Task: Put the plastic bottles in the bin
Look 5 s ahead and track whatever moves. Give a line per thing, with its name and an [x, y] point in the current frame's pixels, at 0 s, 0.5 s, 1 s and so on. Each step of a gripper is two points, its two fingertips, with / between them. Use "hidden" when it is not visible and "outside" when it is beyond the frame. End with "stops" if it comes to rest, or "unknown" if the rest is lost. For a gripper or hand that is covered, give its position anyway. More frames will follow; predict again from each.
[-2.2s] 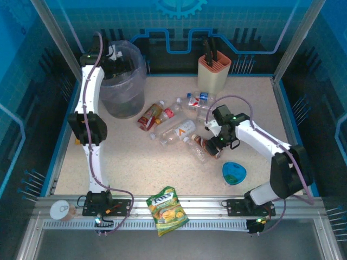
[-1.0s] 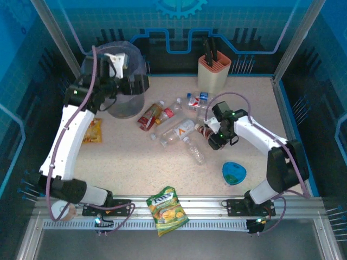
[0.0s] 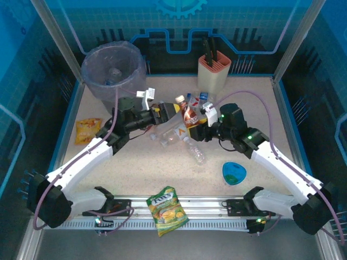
brown coffee bottle: [188, 114] [181, 117] [176, 110] [142, 80] [115, 58] [114, 66] [115, 72] [118, 75] stops
robot's left gripper: [170, 111]/[179, 108] [180, 113]/[186, 110] [183, 111]/[187, 109] [158, 88]/[163, 85] [104, 46]/[110, 43] [110, 62]/[116, 59] [115, 71]/[123, 67] [113, 76]/[128, 69] [101, 58]/[118, 52] [113, 83]/[132, 79] [130, 123]/[145, 118]
robot's right gripper: [189, 129]/[196, 124] [181, 132]/[188, 126] [177, 133]/[189, 123] [193, 117]/[208, 109] [197, 133]/[214, 126] [200, 142]/[217, 136] [196, 153]/[212, 146] [194, 159]/[209, 151] [194, 160]/[207, 154] [196, 160]/[207, 155] [197, 158]/[205, 153]

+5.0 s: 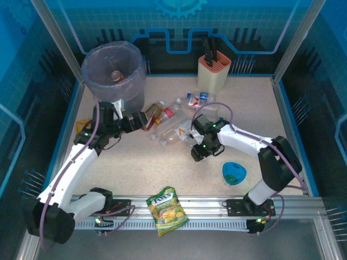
small clear unlabelled bottle: [196, 148] [188, 132] [179, 127] [173, 122] [161, 107] [121, 65] [110, 62] [111, 70] [112, 78] stops
robot's left gripper: [130, 124]/[145, 118] [160, 132]/[170, 124] [176, 130]/[182, 123] [176, 129]/[181, 124] [167, 114]/[173, 109] [115, 55]/[123, 51] [105, 58]/[114, 55] [103, 70]/[121, 66] [97, 62]/[117, 59] [133, 80]/[154, 86] [169, 121]/[184, 130]
robot's right gripper: [197, 158]/[205, 153] [191, 146]/[199, 141] [176, 141]/[183, 136] [172, 140]/[183, 134] [185, 133]/[199, 125] [188, 141]/[203, 134] [189, 144]/[204, 137] [198, 137]/[213, 134] [201, 135]/[217, 136] [211, 125]/[225, 130] [212, 128]/[224, 133]

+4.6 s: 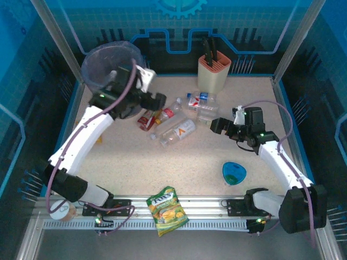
bottle with white and orange label: [178, 133] [178, 133] [180, 135] [183, 138] [185, 137] [150, 82] [116, 61] [114, 65] [119, 73] [122, 77] [122, 77]
robot's left gripper: [143, 91]/[162, 99] [169, 124]/[185, 133] [174, 129]/[186, 136] [177, 134]/[187, 140] [180, 134]/[188, 139] [151, 82]/[161, 84] [100, 62]/[110, 59] [109, 64]/[117, 62] [104, 76]/[121, 75] [96, 71]/[117, 70] [109, 99]/[126, 94]
robot's right gripper: [211, 125]/[225, 131] [213, 129]/[224, 133] [214, 130]/[226, 135] [214, 131]/[225, 136] [215, 128]/[226, 133] [216, 126]/[227, 132] [216, 129]/[227, 134] [217, 130]/[228, 135] [217, 131]/[229, 136] [221, 122]/[236, 125] [221, 118]/[233, 108]

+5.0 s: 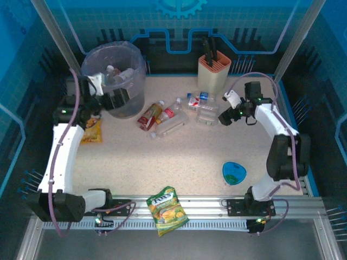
clear bottle with green neck label: [212, 118] [212, 118] [212, 118] [209, 116] [193, 118] [183, 119] [182, 117] [136, 76] [104, 53] [108, 65] [110, 70]
robot's left gripper: [110, 100]/[127, 95] [141, 127]/[152, 120] [142, 126]/[152, 118] [149, 125]/[156, 116] [174, 122]/[178, 114] [185, 123]/[188, 117] [181, 118]/[184, 114] [131, 75]/[139, 72] [97, 52]/[107, 49] [102, 67]/[112, 64] [101, 72]/[119, 69]
robot's right gripper: [221, 118]/[233, 108] [218, 124]/[223, 112] [219, 127]/[221, 121] [218, 124]/[220, 119] [197, 132]/[202, 127] [189, 134]/[194, 130] [186, 135]/[201, 123] [201, 133]/[218, 125] [203, 139]/[220, 134] [206, 144]/[224, 140] [205, 145]/[223, 141]

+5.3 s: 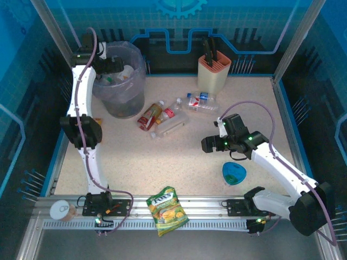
square clear bottle: [170, 125] [170, 125] [170, 125] [170, 123] [168, 119] [168, 119] [169, 119] [170, 119] [170, 103] [148, 73] [115, 52]
cola bottle with yellow cap: [169, 113] [169, 113] [169, 113] hidden [164, 103] [165, 103] hidden hidden hidden [165, 103] [165, 103]
robot's left gripper: [100, 70]/[119, 67] [100, 54]/[124, 56] [147, 96]/[166, 106] [168, 127]/[182, 137] [168, 125]/[182, 136] [166, 103]/[180, 114] [164, 110]/[177, 120] [165, 117]/[173, 123] [165, 113]/[172, 119] [140, 64]/[150, 67] [104, 48]/[114, 47]
robot's right gripper: [205, 144]/[223, 141] [208, 138]/[226, 138] [213, 136]/[230, 139] [214, 138]/[230, 142] [214, 139]/[230, 143] [213, 139]/[229, 143] [214, 139]/[229, 142] [213, 139]/[229, 143] [212, 139]/[228, 143] stops

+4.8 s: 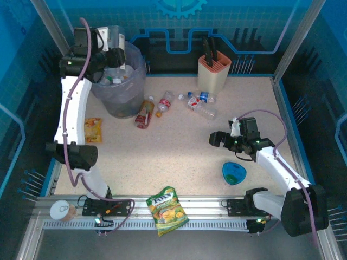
square clear bottle: [116, 53] [115, 54] [120, 64] [123, 70] stops
water bottle with red and white label: [199, 107] [199, 107] [199, 107] [199, 107] [199, 107] [199, 107] [199, 107] [199, 107] [199, 104] [195, 102] [186, 117]
robot's left gripper: [110, 57]/[121, 56] [110, 59]/[120, 59] [114, 73]/[127, 72] [115, 71]/[129, 70] [117, 75]/[130, 74] [104, 61]/[123, 60] [130, 103]/[147, 101] [144, 131]/[154, 123] [149, 125]/[157, 116] [164, 117]/[169, 107] [175, 114]/[182, 106]
robot's right gripper: [211, 139]/[226, 143] [211, 140]/[226, 144] [211, 141]/[226, 145] [211, 142]/[226, 146] [211, 141]/[226, 145] [211, 121]/[228, 119] [205, 113]/[219, 104] [205, 115]/[213, 107] [208, 114]/[212, 109] [202, 118]/[208, 114] [195, 133]/[201, 129]

